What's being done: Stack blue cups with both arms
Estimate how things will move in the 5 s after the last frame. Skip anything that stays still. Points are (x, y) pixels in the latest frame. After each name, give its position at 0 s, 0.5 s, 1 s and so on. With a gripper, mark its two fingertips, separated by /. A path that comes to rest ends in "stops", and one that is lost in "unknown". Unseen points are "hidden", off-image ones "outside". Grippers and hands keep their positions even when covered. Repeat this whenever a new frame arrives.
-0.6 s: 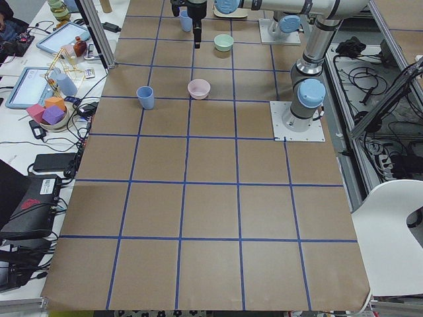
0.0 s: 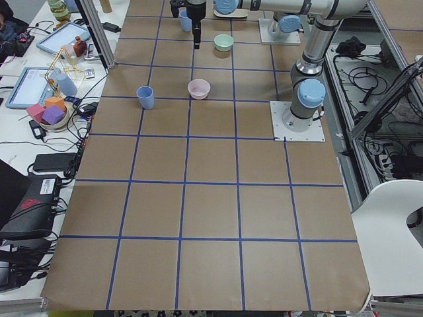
blue cup: (145, 98) (145, 98) (145, 98) (145, 97) (145, 93) (149, 86) (158, 74) (167, 63) (171, 57) stops
right gripper: (196, 50)/(197, 46) (177, 64)/(178, 60) (158, 78)/(159, 74) (142, 90)/(142, 85) (143, 86)/(144, 83) (148, 79)/(149, 76) (157, 68)/(158, 65) (166, 56)/(167, 54) (175, 50)/(176, 47) (185, 47)/(186, 44) (195, 44)/(196, 41)

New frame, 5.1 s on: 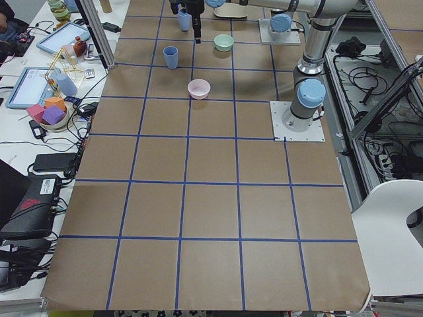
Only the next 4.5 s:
blue cup: (184, 20) (179, 21) (174, 24) (171, 33) (169, 40) (170, 45) (170, 49) stops
left gripper: (184, 13)/(184, 11) (179, 14)/(179, 12) (175, 16)/(175, 14) (172, 25)/(172, 23) (170, 31)/(170, 29) (169, 33)/(169, 30) (168, 35)/(168, 31) outside outside outside

